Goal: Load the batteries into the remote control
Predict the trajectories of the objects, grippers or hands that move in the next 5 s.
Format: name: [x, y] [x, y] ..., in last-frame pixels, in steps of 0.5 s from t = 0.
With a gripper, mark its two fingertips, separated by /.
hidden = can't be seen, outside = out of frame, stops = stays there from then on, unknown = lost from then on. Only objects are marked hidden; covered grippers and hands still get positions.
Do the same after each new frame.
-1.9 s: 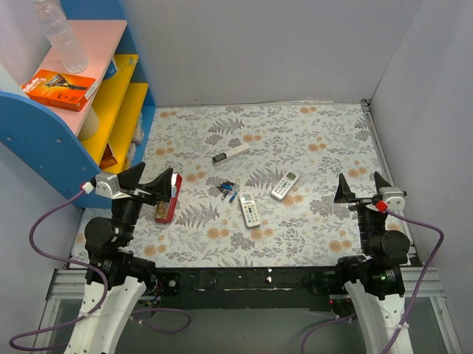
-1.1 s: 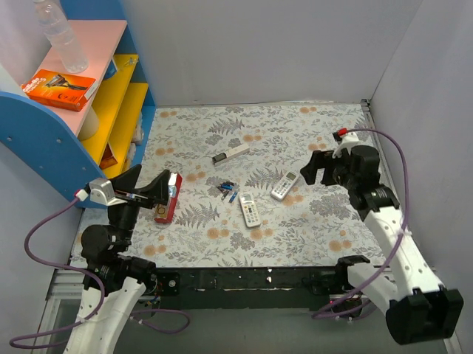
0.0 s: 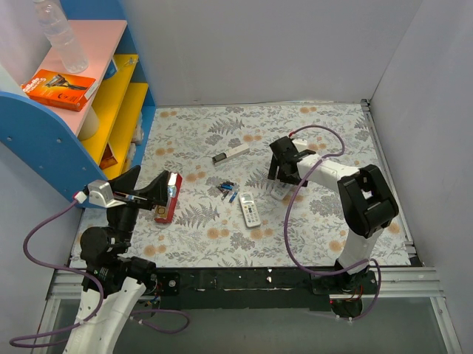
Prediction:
white remote control with grey buttons: [285, 185] [277, 183] [269, 181] [256, 183] [248, 190] [243, 192] [235, 188] [229, 184] [226, 183] [225, 183] [222, 190]
white battery cover: hidden hidden hidden hidden hidden hidden hidden [233, 192] [230, 190] [228, 192] [226, 199]
robot's left gripper: [139, 165]/[166, 169] [141, 164]/[168, 167] [182, 166]/[201, 172] [215, 170]/[223, 180] [237, 174]/[240, 187] [244, 177]/[245, 184] [228, 167]/[235, 167] [216, 167]/[225, 165] [212, 169]/[224, 165] [204, 172]/[219, 178] [215, 173]/[222, 182]
robot's right gripper: [277, 178]/[298, 183] [283, 185]/[295, 188] [269, 185]/[281, 184] [249, 185]/[254, 176] [242, 193]/[243, 182] [239, 197]/[240, 186] [238, 196]/[244, 178] [225, 198]/[237, 181] [227, 191]/[228, 190] [228, 196]/[229, 194] [227, 204]/[227, 202]

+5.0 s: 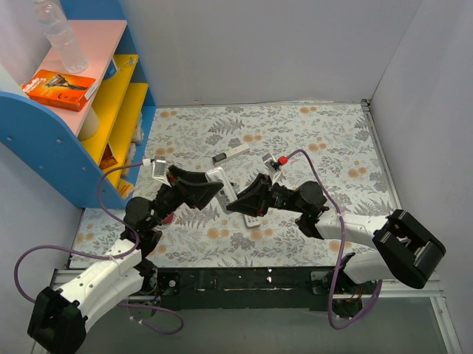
white remote control with grey buttons: [222, 190] [222, 193] [217, 195] [216, 198] [219, 201] [220, 201] [220, 202] [217, 202] [217, 202] [217, 206] [215, 208]
white battery cover: [225, 200] [226, 203] [221, 204] [220, 207] [222, 209] [223, 210] [223, 211] [220, 211] [220, 210] [220, 214] [218, 217]
robot's left gripper: [215, 173]/[222, 181] [220, 179]/[221, 182] [211, 177]/[214, 176] [212, 188]/[215, 187] [215, 190]/[218, 188] [216, 190]/[219, 189] [217, 192]/[220, 190] [216, 193]/[219, 191] [216, 194]/[219, 192] [214, 195]/[217, 194] [212, 199]/[215, 198]
robot's right gripper: [227, 204]/[227, 202] [226, 208]/[226, 205] [229, 204]/[236, 187] [232, 209]/[237, 185] [226, 213]/[227, 192] [225, 215]/[225, 195] [224, 217]/[224, 197] [224, 216]/[224, 200] [224, 215]/[224, 209] [224, 209]/[224, 206] [225, 211]/[226, 202]

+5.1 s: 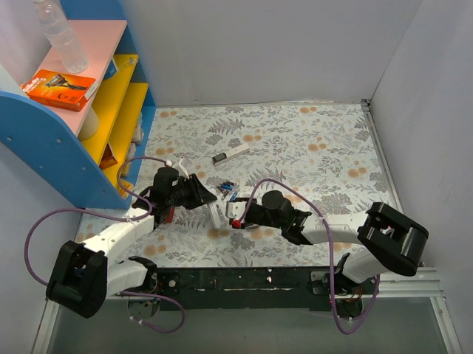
white remote control with grey buttons: [214, 209] [217, 206] [217, 206] [217, 206] [217, 206] [217, 206] [218, 204] [221, 206] [222, 209] [226, 209] [227, 210]
white battery cover: [217, 217] [220, 215] [220, 215] [220, 215] [220, 215] [220, 215] [221, 213] [225, 214] [226, 217] [230, 217] [231, 218]
robot's left gripper: [212, 199]/[215, 197] [215, 196]/[219, 195] [216, 196]/[219, 195] [215, 196]/[219, 195] [216, 197]/[219, 195] [216, 197]/[219, 196] [217, 194]/[220, 193] [221, 204]/[224, 203] [220, 200]/[223, 199] [223, 199]/[226, 198] [225, 200]/[228, 199]
robot's right gripper: [225, 214]/[226, 202] [225, 223]/[225, 210] [224, 222]/[225, 212] [224, 221]/[224, 214] [222, 221]/[222, 213] [222, 221]/[223, 212] [226, 214]/[226, 210] [229, 200]/[230, 198] [227, 211]/[231, 197] [234, 224]/[237, 207] [234, 225]/[236, 209]

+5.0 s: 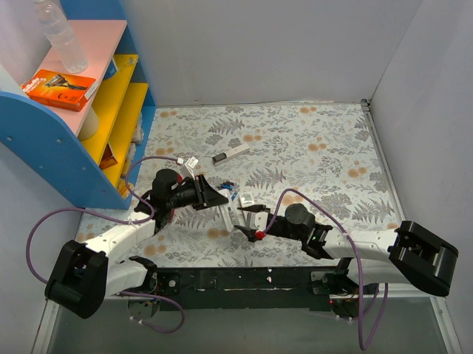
white remote control with grey buttons: [227, 210] [228, 210] [226, 210] [225, 210] [224, 204] [222, 203] [219, 204] [211, 200] [199, 187] [188, 182] [185, 182]
white battery cover: [231, 218] [231, 218] [229, 218] [228, 218] [227, 213] [225, 211] [223, 211] [223, 215] [228, 220] stops
robot's left gripper: [225, 200]/[228, 200] [226, 200]/[228, 199] [226, 200]/[229, 199] [226, 202]/[228, 200] [225, 194]/[228, 193] [220, 194]/[224, 193] [213, 197]/[217, 196] [205, 196]/[209, 194] [191, 178]/[196, 177] [180, 175]/[185, 175] [178, 175]/[183, 174]
robot's right gripper: [234, 225]/[236, 209] [232, 226]/[234, 209] [230, 225]/[231, 209] [229, 224]/[230, 210] [230, 216]/[232, 204] [232, 213]/[234, 202] [235, 210]/[237, 199] [233, 218]/[236, 207] [228, 215]/[234, 204] [247, 214]/[255, 206] [262, 198]/[272, 192]

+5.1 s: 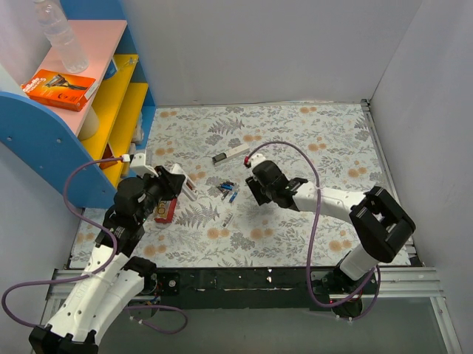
white remote control with grey buttons: [185, 182] [186, 183] [188, 183] [189, 184] [190, 184] [193, 186] [205, 190] [214, 191] [214, 193] stops
blue battery: [226, 187] [226, 187] [226, 187] [226, 187] hidden hidden hidden [230, 187] [222, 191] [216, 194] [215, 195]
black battery: [230, 184] hidden hidden hidden hidden hidden hidden [238, 162] stops
robot's left gripper: [178, 175]/[183, 175] [178, 176]/[183, 175] [181, 176]/[185, 175] [181, 176]/[186, 176] [181, 176]/[186, 176] [185, 179]/[190, 179] [199, 183]/[202, 184] [208, 183]/[209, 184] [208, 184]/[210, 185] [208, 187]/[209, 187] [206, 188]/[208, 188]
robot's right gripper: [257, 195]/[267, 189] [233, 186]/[237, 182] [225, 185]/[227, 182] [224, 187]/[226, 185] [223, 190]/[224, 187] [226, 190]/[226, 190] [235, 176]/[235, 176] [226, 193]/[226, 193] [219, 191]/[219, 191] [216, 193]/[216, 193] [217, 195]/[217, 195]

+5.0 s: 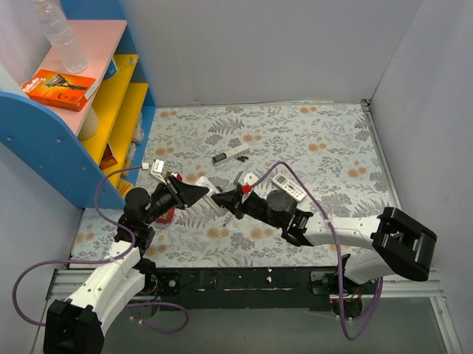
blue battery: [215, 195] [214, 196] [214, 198] [214, 198] [214, 198] [214, 199] [214, 200] [214, 203] [214, 204] [215, 202] [218, 208]
robot's right gripper: [217, 195]/[217, 195] [215, 196]/[215, 196] [216, 198]/[217, 198] [214, 199]/[215, 196] [213, 198]/[216, 195] [215, 199]/[219, 194] [215, 203]/[220, 196] [214, 207]/[221, 197] [215, 210]/[224, 197] [218, 212]/[224, 199] [221, 204]/[223, 198]

